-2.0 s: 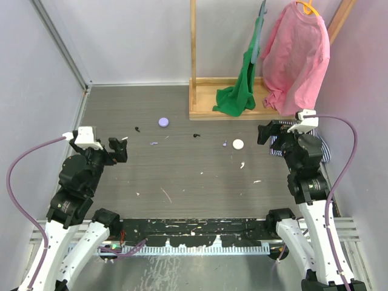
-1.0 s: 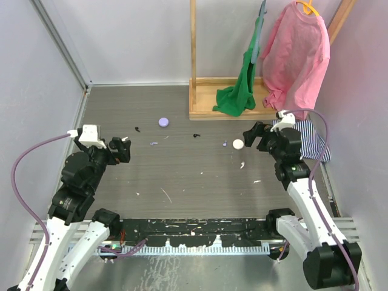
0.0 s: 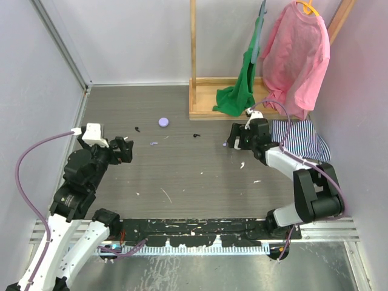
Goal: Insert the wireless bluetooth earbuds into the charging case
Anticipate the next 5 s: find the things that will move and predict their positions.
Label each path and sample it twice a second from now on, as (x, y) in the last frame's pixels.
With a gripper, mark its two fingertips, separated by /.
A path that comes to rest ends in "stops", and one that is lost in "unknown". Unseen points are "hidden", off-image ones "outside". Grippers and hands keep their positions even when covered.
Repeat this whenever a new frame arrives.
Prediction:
white round charging case: (238, 144) (238, 144) (238, 144) hidden hidden (237, 145) (236, 147) hidden hidden (192, 159) (188, 158)
robot's left gripper: (108, 139)/(132, 140) (108, 139)/(132, 141) (109, 139)/(133, 141) (109, 139)/(133, 141) (110, 139)/(134, 141) (111, 139)/(135, 142) (120, 140)/(142, 143) (141, 150)/(158, 150) (153, 157)/(166, 154) (161, 157)/(170, 155) (173, 156)/(181, 155)
robot's right gripper: (229, 141)/(246, 142) (228, 144)/(245, 144) (230, 146)/(244, 145) (230, 148)/(244, 146) (230, 148)/(243, 145) (230, 147)/(241, 144) (228, 152)/(239, 149) (220, 150)/(231, 147) (199, 156)/(210, 151) (188, 162)/(198, 156) (183, 163)/(192, 155)

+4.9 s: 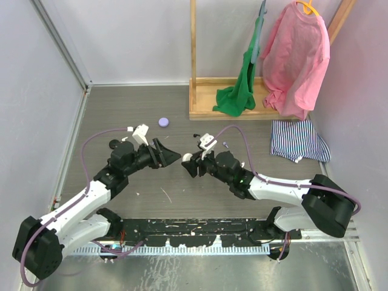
white round charging case: (188, 158) (187, 158) (187, 157) (187, 155) (181, 157) (178, 162) (179, 166) (178, 167) (179, 168) (180, 167) (185, 158)
robot's left gripper: (172, 156)/(180, 155) (179, 158)/(186, 158) (184, 157)/(187, 157) (184, 153)/(186, 154) (178, 153)/(181, 154) (177, 161)/(178, 164) (178, 164)/(179, 167) (178, 164)/(178, 167) (178, 165)/(179, 168) (177, 161)/(179, 170) (170, 153)/(179, 165)
robot's right gripper: (183, 163)/(192, 155) (181, 162)/(190, 154) (181, 162)/(190, 154) (180, 164)/(190, 151) (185, 166)/(191, 149) (185, 170)/(186, 153) (181, 174)/(181, 161) (181, 171)/(180, 161) (180, 171)/(179, 164) (181, 169)/(180, 163) (187, 160)/(187, 155)

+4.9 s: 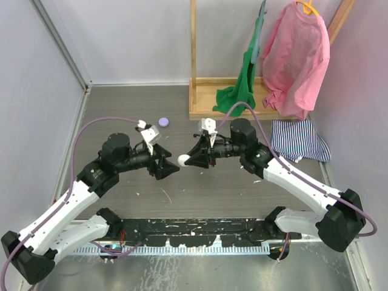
white round charging case: (184, 160) (189, 154) (188, 151) (186, 152) (184, 154) (183, 157) (182, 161) stops
robot's left gripper: (172, 155)/(180, 167) (171, 149)/(180, 161) (180, 147)/(185, 155) (186, 150)/(188, 156) (188, 157)/(189, 160) (185, 158)/(185, 162) (183, 162)/(184, 166) stops
robot's right gripper: (185, 162)/(185, 157) (190, 156)/(192, 151) (189, 153)/(190, 148) (187, 153)/(188, 148) (185, 157)/(185, 152) (183, 163)/(183, 154) (183, 164)/(183, 152) (182, 162)/(183, 150) (182, 160)/(185, 148) (182, 156)/(186, 144) (184, 153)/(189, 142)

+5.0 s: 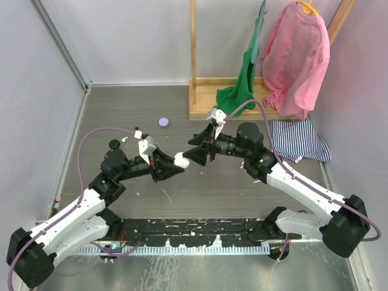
white earbud: (242, 165) (242, 165) (242, 165) (242, 165) (242, 165) (240, 165) (220, 171) stops
robot's right gripper: (184, 153)/(189, 141) (199, 153)/(210, 145) (221, 159)/(236, 155) (239, 163)/(251, 163) (241, 165)/(248, 166) (239, 164)/(242, 164) (219, 170)/(222, 169) (213, 170)/(221, 167) (217, 167)/(225, 166) (218, 168)/(223, 168) (217, 167)/(221, 168)

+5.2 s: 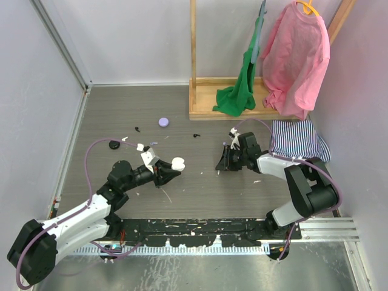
white round charging case: (178, 164) (178, 164) (178, 164) (178, 164) (178, 164) (178, 164) (178, 164) (176, 160) (175, 156) (175, 152) (174, 150)
white earbud: (218, 172) (217, 170) (215, 167) (216, 167) (217, 167) (217, 167) (217, 167) hidden hidden (193, 137) (181, 144)
robot's left gripper: (178, 167)/(180, 171) (178, 167)/(180, 170) (179, 167)/(180, 171) (179, 167)/(180, 171) (178, 167)/(180, 171) (178, 167)/(180, 171) (179, 168)/(180, 171) (178, 165)/(180, 169) (176, 158)/(178, 161) (176, 154)/(178, 158) (175, 152)/(178, 156)
robot's right gripper: (217, 168)/(220, 169) (217, 167)/(220, 167) (212, 165)/(216, 164) (215, 166)/(219, 164) (215, 167)/(220, 164) (215, 167)/(220, 165) (215, 167)/(218, 165) (212, 156)/(215, 155) (202, 145)/(205, 143) (193, 137)/(196, 135) (180, 146)/(183, 143)

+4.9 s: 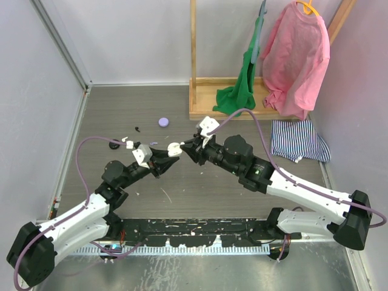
white earbud: (182, 144) (172, 147) hidden hidden (170, 147) stops
robot's right gripper: (181, 146)/(184, 143) (173, 148)/(176, 144) (170, 150)/(172, 146) (169, 150)/(171, 146) (171, 150)/(173, 146) stops

